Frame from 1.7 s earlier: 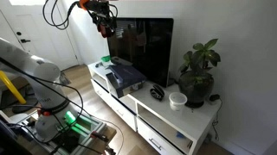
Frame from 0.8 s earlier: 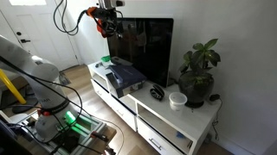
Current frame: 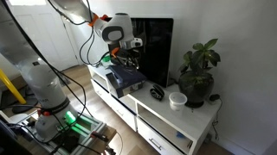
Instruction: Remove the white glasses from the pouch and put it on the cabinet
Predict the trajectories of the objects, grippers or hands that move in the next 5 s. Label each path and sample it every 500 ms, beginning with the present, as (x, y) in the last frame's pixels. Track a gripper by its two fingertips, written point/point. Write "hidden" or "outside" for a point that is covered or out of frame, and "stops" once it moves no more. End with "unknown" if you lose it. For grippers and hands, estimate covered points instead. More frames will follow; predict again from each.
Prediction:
gripper: (138, 71)/(129, 68) (138, 69)/(129, 66) (142, 80)/(134, 76) (149, 93)/(142, 88) (155, 94)/(147, 90) (155, 93)/(147, 90) (156, 94)/(147, 92) (156, 94)/(147, 92) (153, 92)/(145, 91) (152, 90)/(145, 91) (151, 90)/(148, 91)

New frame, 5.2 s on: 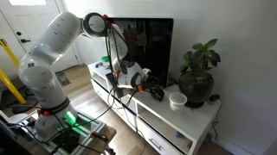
gripper: (152, 90)/(151, 90) (152, 91)/(152, 91) (154, 92)/(153, 92) (155, 91)/(155, 91) (156, 91)/(155, 91) (157, 91)/(154, 92) (156, 91)/(155, 91) (156, 91)/(156, 91) (156, 91)/(156, 91) (155, 87)/(155, 87) (155, 81)/(155, 81)

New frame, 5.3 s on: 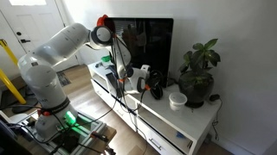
white glasses: hidden hidden (155, 81) (155, 86) (156, 94) (156, 98) (155, 100) (154, 102) (153, 102) stops
gripper: (156, 78)/(156, 79) (156, 76)/(156, 76) (156, 74)/(156, 74) (156, 81)/(156, 81) (159, 88)/(159, 88) (158, 92)/(158, 92) (156, 92)/(156, 92) (155, 95)/(155, 96) (153, 96)/(153, 96) (152, 98)/(152, 99) (154, 95)/(150, 100)

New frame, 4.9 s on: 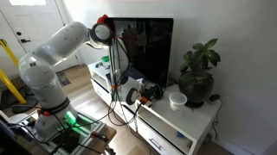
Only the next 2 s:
gripper: (154, 96)/(150, 100) (155, 93)/(147, 99) (153, 88)/(144, 91) (152, 82)/(142, 82) (152, 82)/(143, 79)

